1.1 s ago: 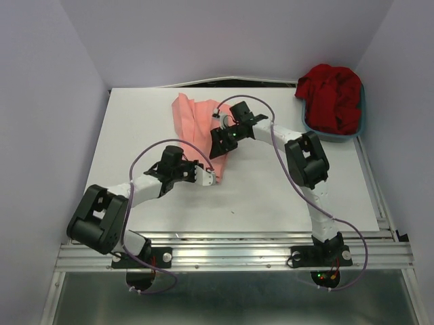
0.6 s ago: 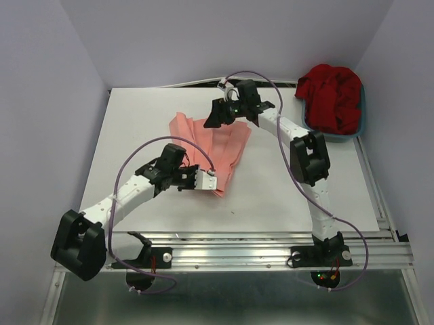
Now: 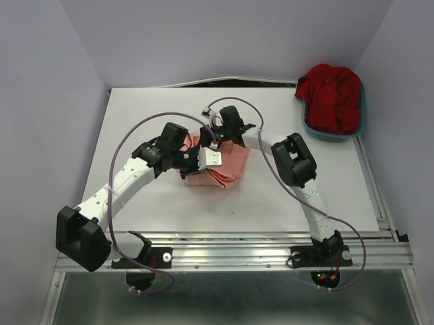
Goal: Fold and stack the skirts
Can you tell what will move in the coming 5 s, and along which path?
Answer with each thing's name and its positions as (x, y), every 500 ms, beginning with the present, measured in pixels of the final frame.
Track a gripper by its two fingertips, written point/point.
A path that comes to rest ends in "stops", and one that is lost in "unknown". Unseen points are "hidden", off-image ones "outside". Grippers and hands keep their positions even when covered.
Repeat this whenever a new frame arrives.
pink skirt: (216, 161) (209, 173) (209, 173) (208, 169) (207, 166) (207, 165) (207, 165) (207, 164) (203, 154) (203, 153) (201, 146)
robot's left gripper: (204, 170)/(204, 171) (205, 167)/(205, 169) (204, 173)/(204, 174) (205, 153)/(206, 154) (207, 150)/(208, 151) (206, 143)/(210, 153) (191, 117)/(203, 129) (203, 168)/(205, 168) (190, 145)/(198, 145) (185, 122)/(205, 129) (186, 152)/(205, 159)
robot's right gripper: (195, 154)/(200, 151) (192, 168)/(198, 163) (205, 135)/(210, 132) (205, 155)/(206, 154) (204, 156)/(206, 155) (224, 132)/(231, 131) (232, 120)/(238, 118) (217, 166)/(221, 166) (223, 145)/(229, 146) (239, 122)/(255, 115) (257, 139)/(275, 134)

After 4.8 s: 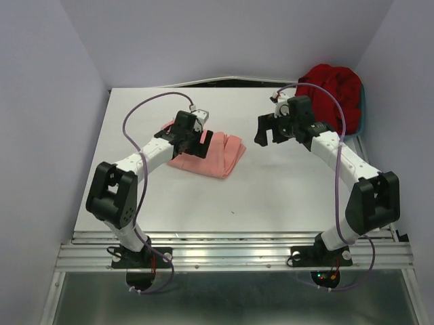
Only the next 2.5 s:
pink skirt: (202, 152) (198, 134) (179, 120) (168, 112) stops
robot's left gripper: (186, 145)/(205, 152) (183, 139)/(202, 142) (156, 120)/(175, 121) (153, 109)/(171, 112) (135, 41)/(162, 49) (158, 137)/(178, 145)
robot's right gripper: (254, 140)/(272, 134) (258, 139)/(276, 133) (258, 142)/(276, 136) (259, 135)/(277, 129) (290, 100)/(310, 98) (301, 120)/(320, 120)

